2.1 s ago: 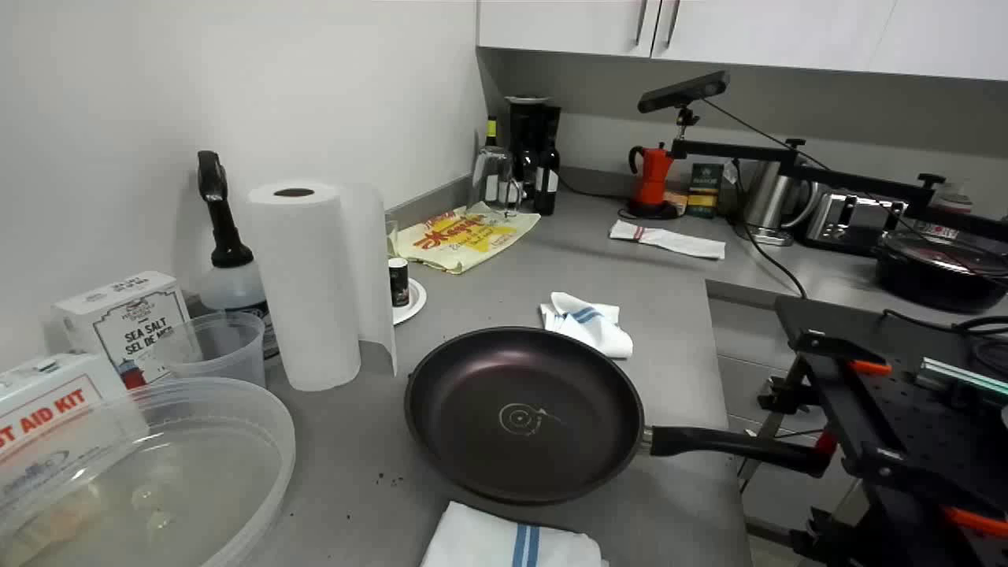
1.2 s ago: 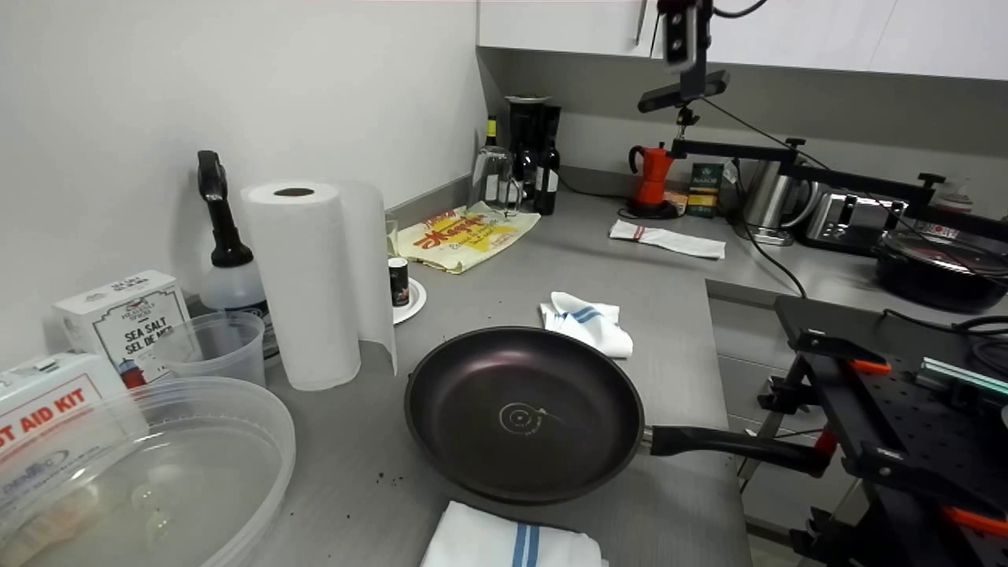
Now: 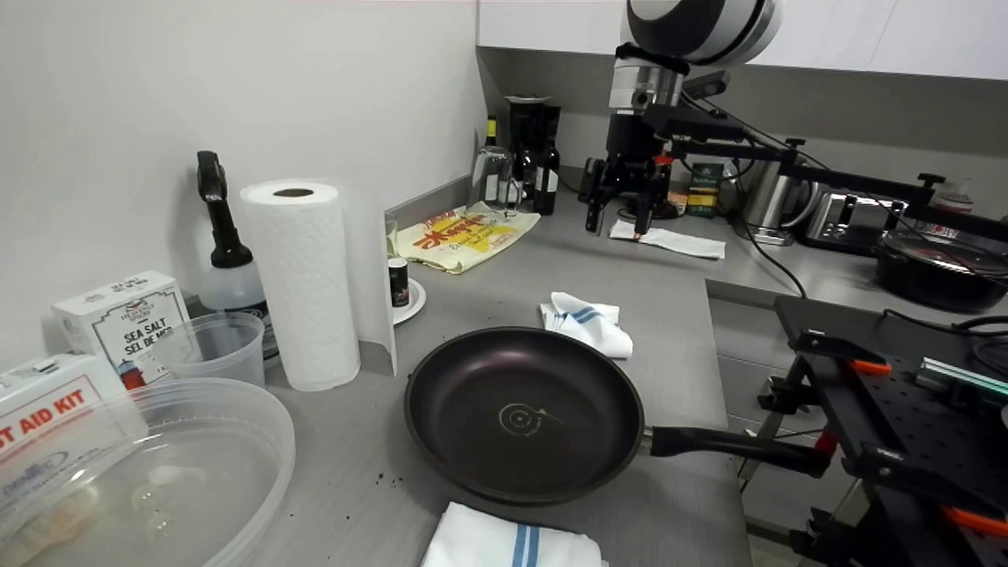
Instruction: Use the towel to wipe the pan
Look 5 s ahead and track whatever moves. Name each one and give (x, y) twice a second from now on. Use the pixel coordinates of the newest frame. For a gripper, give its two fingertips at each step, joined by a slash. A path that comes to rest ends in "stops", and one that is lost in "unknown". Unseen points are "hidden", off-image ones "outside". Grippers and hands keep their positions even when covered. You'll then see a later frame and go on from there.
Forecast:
gripper: (638, 233)/(595, 237) (636, 261)/(592, 267) (628, 286)/(585, 294) (621, 307)/(579, 317) (607, 319)/(571, 329) (594, 329)/(582, 332) (593, 329)/(587, 331) (596, 328)/(577, 333) (600, 328)/(573, 334) (584, 331)/(578, 333) (582, 333)/(577, 333)

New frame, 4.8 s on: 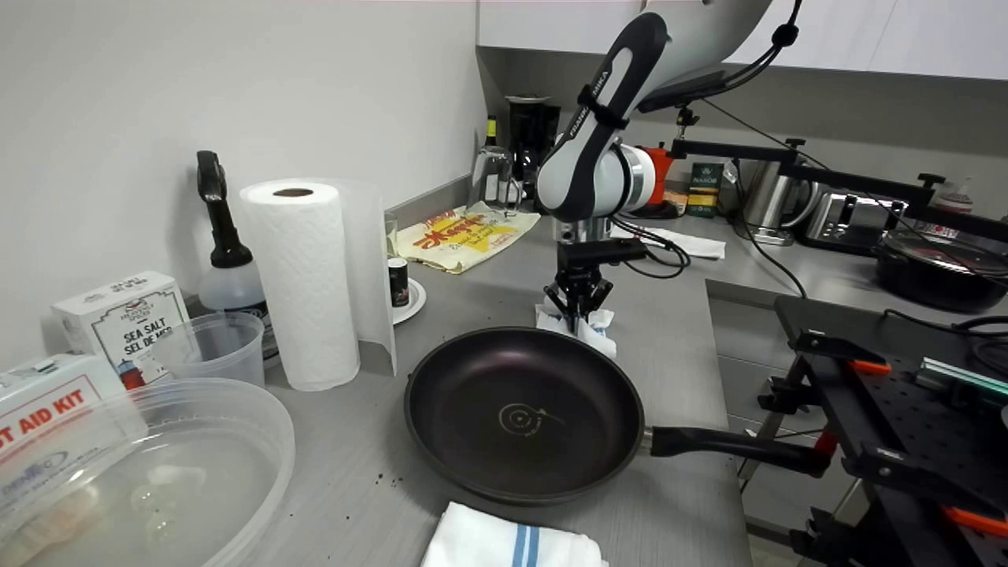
crumpled white towel with blue stripes: (575, 329) (568, 328) (555, 297) (543, 264) (542, 275) (543, 290) (543, 306) (545, 333) (542, 342) stops
gripper: (582, 332)/(578, 333) (576, 331)/(571, 332) (558, 295)/(553, 296) (549, 258)/(544, 258) (539, 246)/(534, 247) (546, 266)/(541, 268) (551, 292)/(547, 296) (552, 318)/(549, 321) (550, 328)/(547, 331) stops

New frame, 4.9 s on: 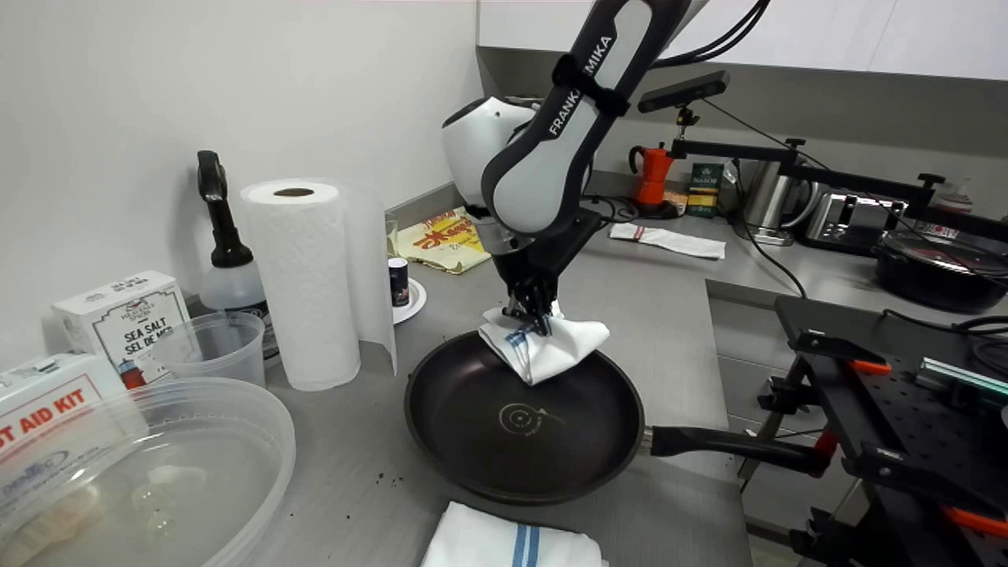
crumpled white towel with blue stripes: (542, 342) (542, 348) (545, 357) (544, 367) (532, 381) (511, 412) (490, 435) (466, 426) (453, 375) (495, 318) (529, 265)
gripper: (550, 328)/(547, 332) (551, 336)/(548, 340) (555, 352)/(552, 356) (555, 362)/(552, 366) (537, 378)/(534, 382) (519, 408)/(514, 411) (503, 439)/(497, 441) (485, 435)/(477, 436) (469, 384)/(461, 382) (522, 332)/(517, 332) (537, 264)/(532, 265)

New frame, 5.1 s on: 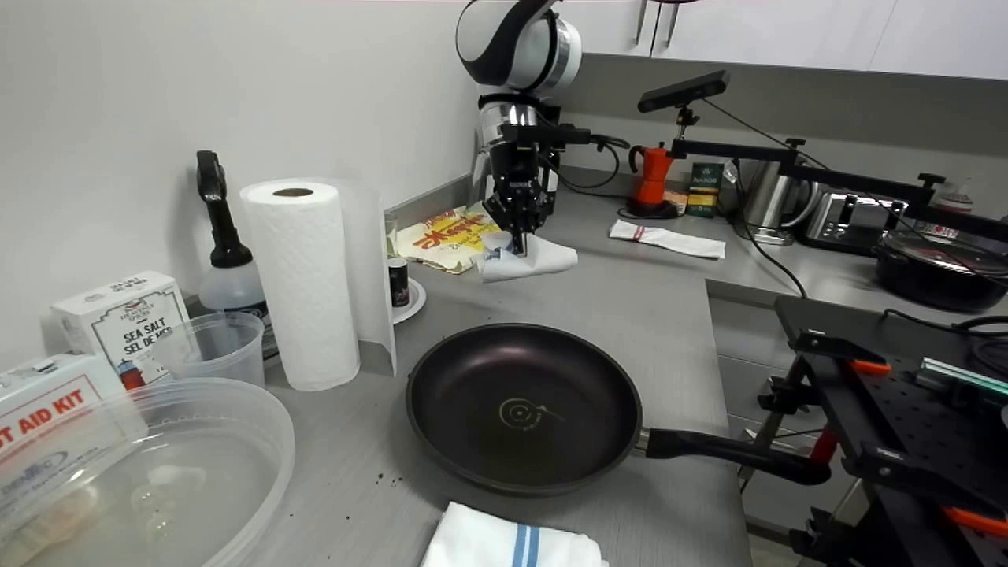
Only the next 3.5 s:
crumpled white towel with blue stripes: (526, 257) (528, 266) (556, 288) (568, 303) (574, 311) stops
gripper: (532, 257)/(527, 258) (535, 262)/(531, 263) (565, 283)/(560, 283) (576, 296)/(571, 296) (585, 306)/(580, 307) (586, 296)/(557, 300) (562, 243)/(515, 245) (591, 198)/(542, 198)

